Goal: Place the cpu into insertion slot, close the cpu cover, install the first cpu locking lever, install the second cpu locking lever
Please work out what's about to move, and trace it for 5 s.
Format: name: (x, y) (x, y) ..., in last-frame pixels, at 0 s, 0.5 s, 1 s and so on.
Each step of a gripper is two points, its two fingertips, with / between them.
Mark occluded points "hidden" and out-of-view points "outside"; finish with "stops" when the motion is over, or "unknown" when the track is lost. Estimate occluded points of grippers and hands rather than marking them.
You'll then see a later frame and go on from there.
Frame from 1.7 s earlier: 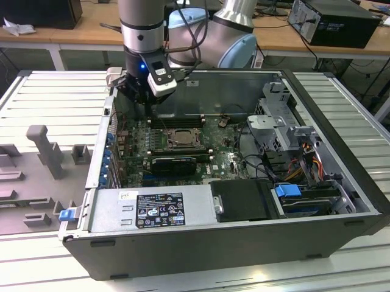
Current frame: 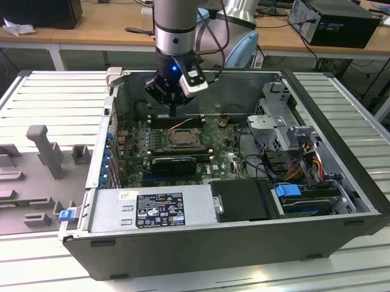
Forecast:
gripper: (172, 122)/(172, 122) (176, 122)/(176, 122) (177, 122)/(177, 122) (180, 125)/(180, 125) (182, 126)/(182, 126) (184, 127)/(183, 127) (187, 128)/(187, 128) (187, 130)/(187, 130) (188, 131)/(187, 131) stops

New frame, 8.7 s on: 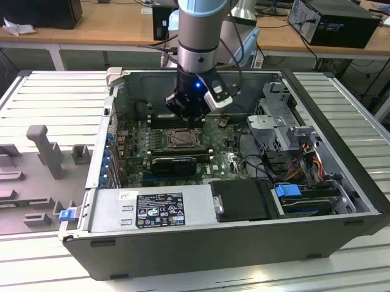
gripper: (190, 133)/(190, 133) (190, 128)/(190, 128) (191, 140)/(191, 140) (190, 147)/(189, 147) (177, 147)/(176, 147) (175, 151)/(175, 151) (173, 154)/(173, 154) (169, 156)/(169, 156) stops

